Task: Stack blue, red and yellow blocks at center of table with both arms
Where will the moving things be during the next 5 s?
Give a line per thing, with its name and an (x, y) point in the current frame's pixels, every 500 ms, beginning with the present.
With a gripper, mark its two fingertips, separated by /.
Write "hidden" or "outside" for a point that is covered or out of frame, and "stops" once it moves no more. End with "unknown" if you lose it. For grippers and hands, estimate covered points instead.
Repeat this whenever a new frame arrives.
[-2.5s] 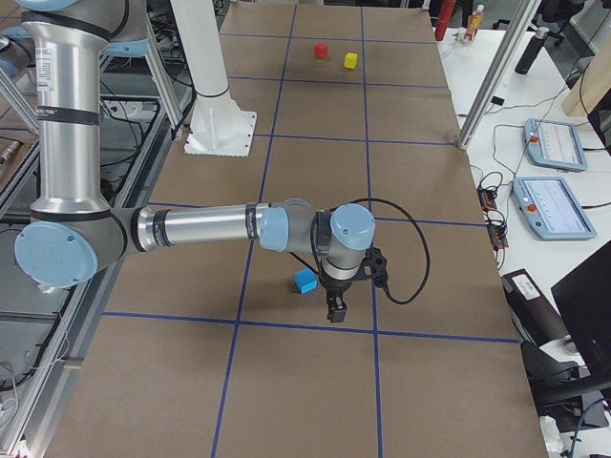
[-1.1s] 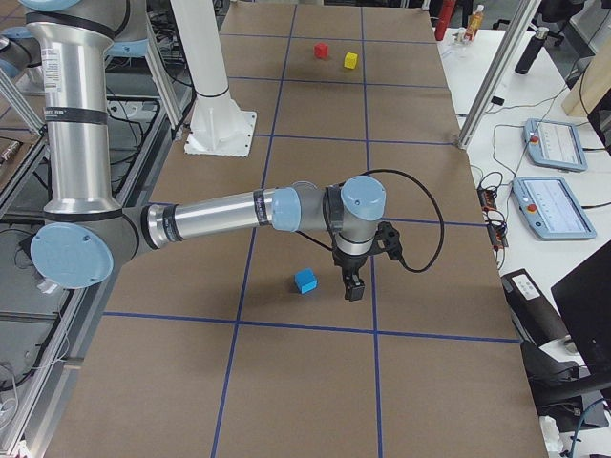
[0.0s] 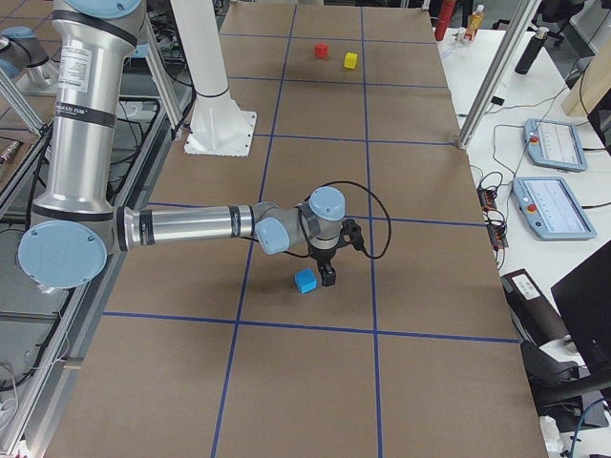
blue block: (305, 281) (305, 281) (306, 278) (312, 260) (317, 243) (326, 217) (343, 169) (348, 143) (347, 131) (344, 131) (343, 133)
robot's right gripper: (315, 258)/(325, 283) (309, 256)/(319, 280) (307, 262)/(317, 286) (310, 267)/(319, 288) (312, 258)/(318, 271) (333, 208)/(338, 220) (350, 158)/(355, 169) (357, 130)/(359, 139) (353, 125)/(353, 134) (349, 127)/(350, 135) (348, 128)/(348, 135)

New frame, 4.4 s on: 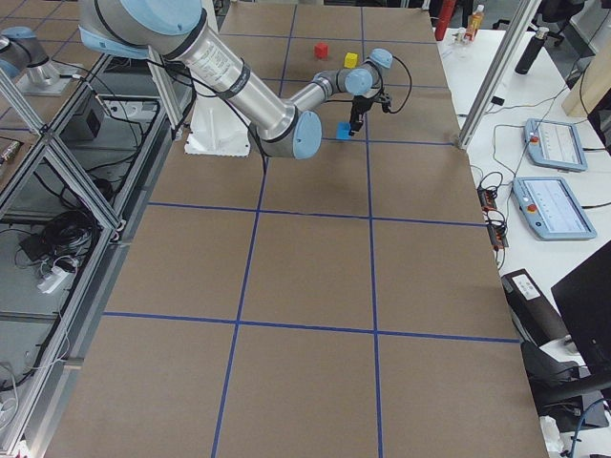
robot's left gripper: outside outside outside outside outside/(333, 3) (328, 14)/(320, 22) (326, 26)/(316, 34) (326, 33)/(316, 41) (327, 38)/(318, 45) (325, 41)/(315, 48) (322, 44)/(315, 49)
robot's right gripper: (349, 126)/(350, 134) (348, 128)/(349, 135) (348, 125)/(349, 137) (359, 114)/(360, 129) (367, 126)/(367, 143) (366, 144)/(368, 162) (364, 151)/(367, 169) stops

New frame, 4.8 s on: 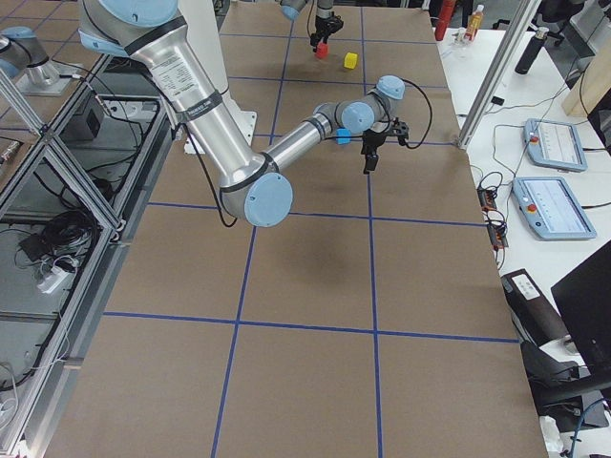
red block: (321, 51) (324, 55) (327, 60) (331, 66) (337, 98) (341, 115) (342, 118) (343, 121) stops
robot's left gripper: (324, 42)/(314, 49) (321, 44)/(315, 48) (322, 36)/(317, 40) (330, 57)/(328, 64) (337, 95)/(338, 103) (338, 114)/(341, 122) (339, 114)/(343, 123) (342, 116)/(346, 124) (343, 118)/(347, 126) (343, 113)/(349, 127) (349, 95)/(354, 109)
robot's right gripper: (363, 154)/(365, 173) (367, 152)/(370, 171) (374, 157)/(377, 177) (380, 172)/(385, 193) (386, 197)/(394, 218) (386, 211)/(395, 234) stops

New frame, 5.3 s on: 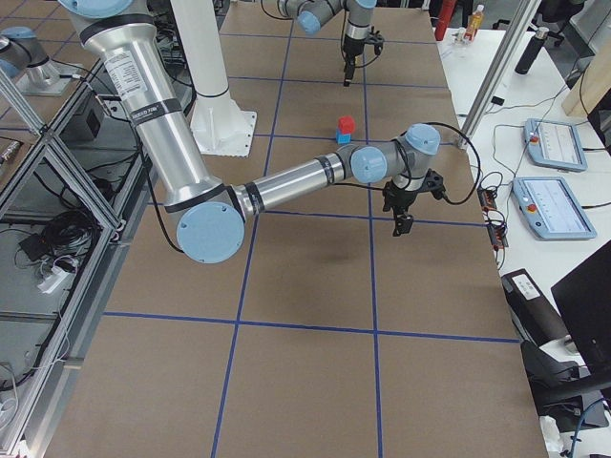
robot's left gripper: (346, 67)/(345, 80) (344, 44)/(339, 56) (355, 45)/(349, 55) (359, 40)/(353, 50) (359, 41)/(353, 52) (359, 45)/(355, 55) (359, 47)/(356, 58) (357, 51)/(354, 61) (353, 52)/(349, 63) (350, 56)/(348, 61) (347, 45)/(346, 51)

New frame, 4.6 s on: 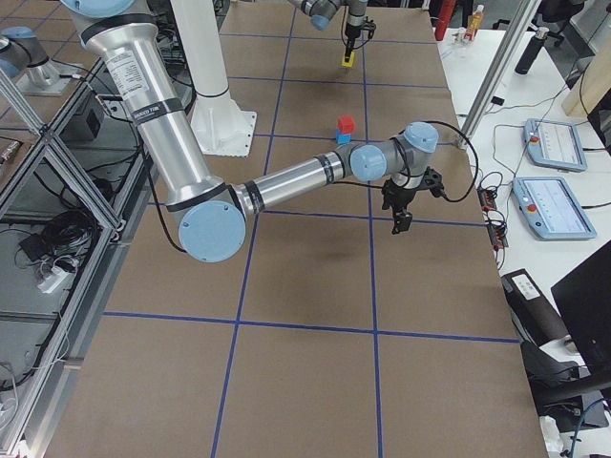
yellow block: (347, 59) (350, 63) (353, 66) (351, 84) (349, 103) (347, 113) stops
robot's left gripper: (349, 54)/(347, 60) (349, 44)/(348, 51) (353, 67)/(354, 75) (346, 93)/(350, 102) (345, 107)/(350, 115) (347, 107)/(352, 115) (346, 107)/(351, 116) (345, 108)/(350, 116) (344, 104)/(352, 117) (348, 86)/(354, 99) (346, 41)/(344, 52)

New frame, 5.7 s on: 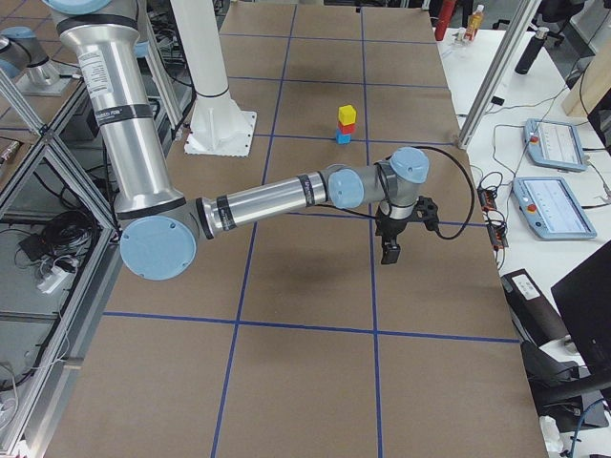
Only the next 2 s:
robot's right gripper: (377, 239)/(382, 267) (360, 264)/(363, 294) (345, 283)/(346, 317) stops

